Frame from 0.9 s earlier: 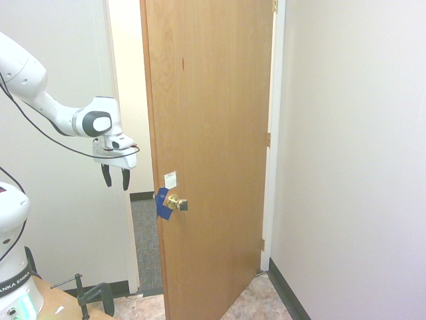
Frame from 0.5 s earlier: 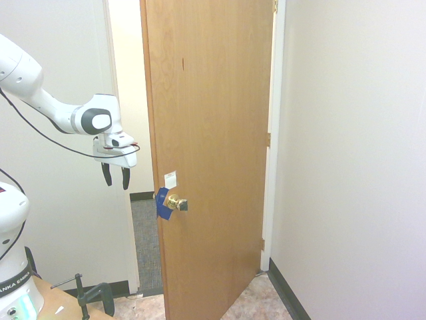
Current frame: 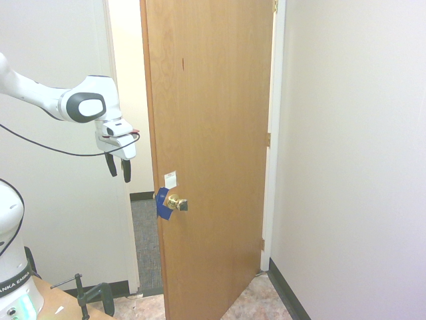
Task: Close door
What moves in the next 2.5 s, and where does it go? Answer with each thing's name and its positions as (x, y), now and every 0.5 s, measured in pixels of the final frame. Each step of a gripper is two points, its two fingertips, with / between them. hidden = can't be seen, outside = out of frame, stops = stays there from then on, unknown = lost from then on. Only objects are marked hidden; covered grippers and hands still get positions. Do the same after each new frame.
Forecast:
wooden door: (209, 151) (209, 151) (209, 151) (200, 149) (197, 143) (194, 139)
robot gripper: (114, 176)/(127, 182) (144, 175)/(152, 185) (170, 179)/(176, 190) (161, 180)/(168, 191) (164, 176)/(174, 182) (166, 172)/(178, 175)

